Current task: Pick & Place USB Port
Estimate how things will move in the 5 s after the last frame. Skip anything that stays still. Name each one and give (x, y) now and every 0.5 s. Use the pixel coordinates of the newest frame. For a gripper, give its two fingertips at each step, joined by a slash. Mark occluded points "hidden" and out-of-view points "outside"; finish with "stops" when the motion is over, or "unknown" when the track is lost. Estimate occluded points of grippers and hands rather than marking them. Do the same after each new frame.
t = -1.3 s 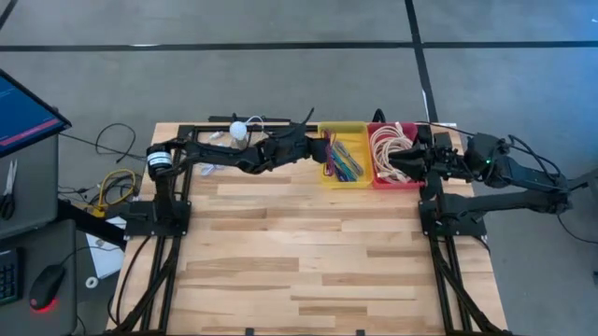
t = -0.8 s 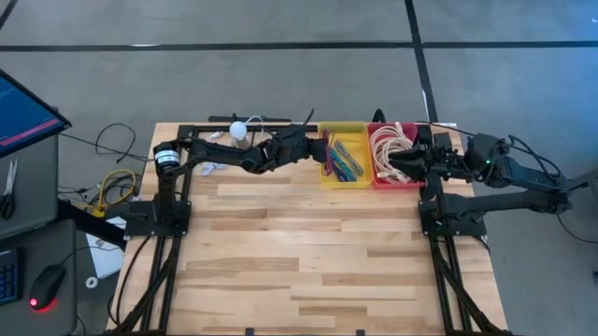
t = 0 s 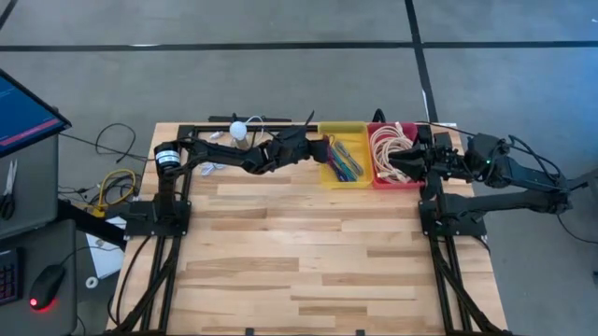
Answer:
robot's left gripper: (325, 142)/(329, 143) (329, 149)/(333, 151) (327, 147)/(334, 149) (331, 140)/(333, 145) (292, 154)/(292, 157) (248, 170)/(248, 170) (227, 157)/(228, 158) (215, 159)/(215, 159) (196, 156)/(196, 156) (196, 158)/(196, 158) (217, 174)/(217, 174)
robot's right gripper: (388, 162)/(387, 157) (388, 161)/(388, 156) (388, 161)/(388, 156) (389, 161)/(389, 156) (406, 157)/(404, 152) (417, 161)/(417, 159) (434, 157)/(434, 156) (453, 155)/(453, 154) (456, 155)/(456, 154) (456, 155)/(456, 154) (434, 163)/(434, 162)

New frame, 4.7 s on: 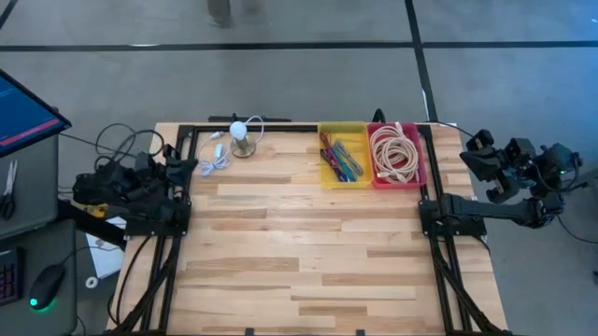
robot's left gripper: (199, 160)/(199, 160) (224, 181)/(224, 181) (228, 205)/(228, 205) (234, 215)/(234, 215) stops
robot's right gripper: (455, 156)/(455, 155) (419, 167)/(419, 167) (407, 174)/(406, 174) (405, 177)/(405, 176) (391, 185)/(391, 184) (376, 189)/(376, 189) (374, 193)/(374, 193) stops

